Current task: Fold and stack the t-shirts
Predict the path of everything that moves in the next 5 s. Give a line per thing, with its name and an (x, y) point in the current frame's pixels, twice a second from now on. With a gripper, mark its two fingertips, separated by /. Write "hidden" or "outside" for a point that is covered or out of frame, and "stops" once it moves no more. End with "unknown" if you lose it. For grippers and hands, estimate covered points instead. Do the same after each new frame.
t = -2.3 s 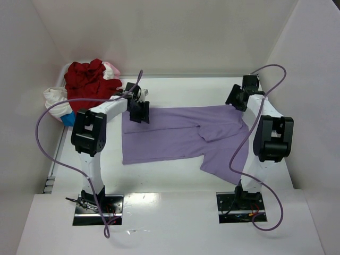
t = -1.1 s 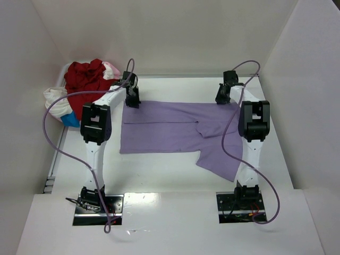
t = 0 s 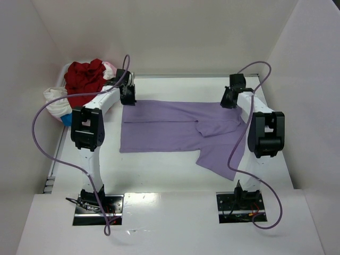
purple t-shirt: (188, 132) (188, 131) (188, 128) (188, 121) stops
left gripper: (135, 105)/(133, 105) (136, 109)/(134, 109) (138, 106)/(136, 106) (139, 101)/(137, 101) (140, 98)/(133, 98) (141, 106)/(130, 107) (136, 110)/(124, 113) (131, 113)/(117, 119) (131, 115)/(117, 121) (131, 117)/(117, 122) (131, 122)/(118, 127)
right gripper: (221, 106)/(223, 107) (219, 111)/(221, 112) (218, 107)/(220, 109) (217, 98)/(219, 99) (220, 98)/(225, 101) (227, 107)/(238, 114) (228, 122)/(239, 134) (229, 138)/(240, 155) (230, 143)/(238, 156) (232, 148)/(236, 154) (232, 150)/(234, 153)

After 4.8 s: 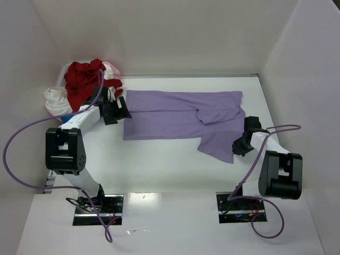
purple t-shirt: (189, 120) (188, 119) (188, 119) (188, 119) (188, 118) (186, 112) (185, 107) (184, 105) (182, 104) stops
left gripper: (131, 117)/(117, 123) (131, 126)/(119, 131) (132, 133)/(121, 136) (129, 136)/(124, 138) (127, 137)/(125, 137) (126, 111)/(125, 112) (126, 97)/(125, 99) (126, 98)/(124, 99) (125, 94)/(122, 96) (133, 92)/(126, 93) (149, 100)/(137, 100)
right gripper: (233, 150)/(234, 154) (232, 148)/(234, 151) (231, 146)/(233, 148) (231, 145)/(233, 148) (232, 136)/(233, 139) (234, 113)/(235, 116) (233, 94)/(234, 96) (230, 91)/(232, 93) (227, 90)/(230, 94) (224, 88)/(229, 94) (216, 93)/(222, 100)

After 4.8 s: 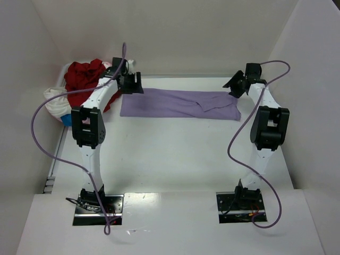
left gripper: (143, 94)/(132, 94) (156, 110)/(144, 109) (151, 110)/(139, 110) (145, 109)/(133, 110) (145, 109)/(133, 110) (145, 109)/(133, 110) (144, 112)/(132, 111) (148, 96)/(141, 99) (150, 97)/(141, 104) (153, 99)/(141, 109) (168, 114)/(154, 126)
right gripper: (223, 87)/(229, 94) (207, 101)/(213, 108) (206, 104)/(212, 110) (207, 103)/(210, 106) (206, 95)/(209, 99) (202, 89)/(209, 96) (214, 87)/(224, 95) (212, 102)/(223, 110) (213, 98)/(224, 107) (213, 93)/(226, 104) (215, 91)/(228, 102)

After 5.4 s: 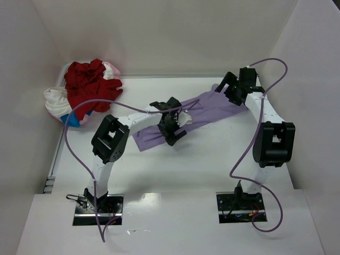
left gripper: (186, 133)/(172, 146) (180, 127)/(168, 142) (173, 125)/(164, 141) (170, 136)/(162, 154) (168, 140)/(160, 157) (160, 145)/(154, 156) (151, 151)/(148, 152) (144, 137)/(142, 138) (133, 128)/(130, 129) (142, 128)/(131, 125) (151, 125)/(136, 124)
right gripper: (215, 91)/(228, 101) (215, 97)/(228, 106) (215, 102)/(228, 111) (214, 103)/(228, 112) (214, 103)/(228, 113) (214, 104)/(228, 113) (214, 104)/(228, 114) (214, 104)/(228, 114) (214, 105)/(228, 115) (213, 104)/(227, 113) (213, 101)/(227, 111)

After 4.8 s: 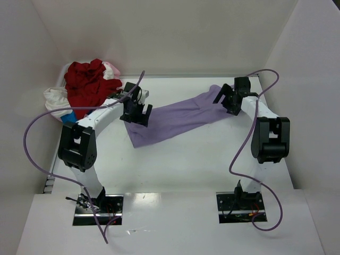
purple t-shirt: (184, 115) (184, 115) (186, 117) (187, 121) (186, 134) (187, 138) (184, 134) (180, 130) (174, 130) stops
left gripper: (147, 127)/(131, 122) (156, 121)/(144, 131) (162, 121)/(153, 138) (166, 126)/(160, 144) (168, 166)/(153, 161) (173, 180)/(157, 173) (173, 174)/(157, 168) (173, 170)/(158, 164) (174, 173)/(159, 168) (173, 175)/(158, 170) (173, 162)/(159, 156)
right gripper: (213, 103)/(227, 113) (212, 101)/(226, 110) (212, 100)/(227, 110) (212, 99)/(227, 109) (212, 100)/(226, 109) (201, 105)/(215, 112) (190, 99)/(204, 104) (178, 93)/(192, 98) (167, 93)/(181, 97) (170, 93)/(183, 98) (187, 102)/(200, 107)

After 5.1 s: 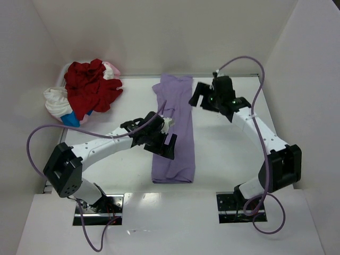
left gripper: (173, 159)/(159, 154) (178, 165)/(164, 160) (177, 168)/(162, 166) (180, 163)/(165, 162) (181, 161)/(166, 161) (182, 160)/(166, 159) (177, 157)/(162, 156) (169, 162)/(154, 162) (160, 173)/(145, 174) (159, 177)/(146, 178) (160, 177)/(150, 178)
right gripper: (190, 104)/(202, 108) (198, 141)/(204, 143) (189, 163)/(194, 164) (187, 172)/(192, 173) (188, 177)/(193, 177) (190, 182)/(193, 182) (188, 181)/(195, 183) (187, 179)/(197, 182) (187, 177)/(197, 181) (185, 176)/(194, 179) (185, 175)/(192, 178)

